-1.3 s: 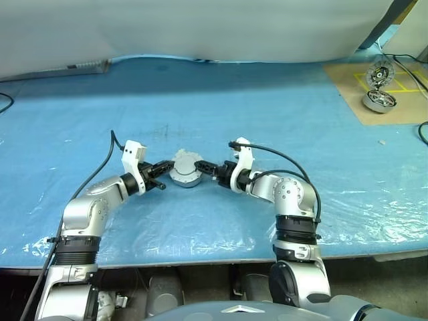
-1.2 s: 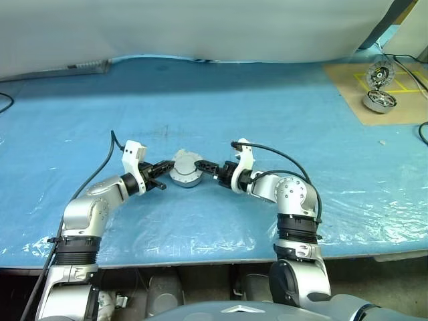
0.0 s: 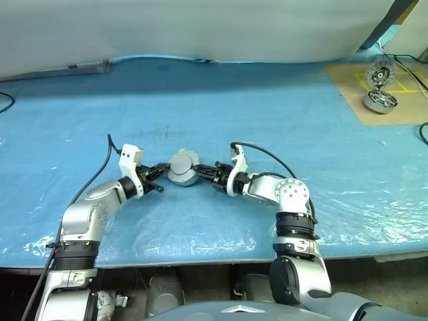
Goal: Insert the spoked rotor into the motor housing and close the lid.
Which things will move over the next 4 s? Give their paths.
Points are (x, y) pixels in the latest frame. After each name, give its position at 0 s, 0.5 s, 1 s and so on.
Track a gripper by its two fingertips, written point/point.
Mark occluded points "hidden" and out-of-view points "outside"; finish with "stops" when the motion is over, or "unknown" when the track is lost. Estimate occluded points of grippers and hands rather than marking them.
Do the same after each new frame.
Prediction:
round grey motor housing: (184, 167) (189, 153) (195, 135) (192, 125) (181, 129) (179, 133) (189, 129) (195, 131) (195, 138)
left gripper: (171, 165)/(167, 173) (175, 153)/(173, 165) (180, 138)/(180, 154) (183, 127)/(185, 148) (184, 124)/(187, 146) (182, 128)/(184, 145) (193, 124)/(191, 139) (196, 129)/(190, 143) (189, 141)/(181, 154)
right gripper: (191, 167)/(197, 175) (197, 153)/(201, 161) (202, 136)/(206, 144) (200, 127)/(204, 136) (190, 130)/(195, 139) (196, 137)/(200, 144) (215, 150)/(231, 149) (223, 159)/(248, 152) (221, 161)/(245, 152)

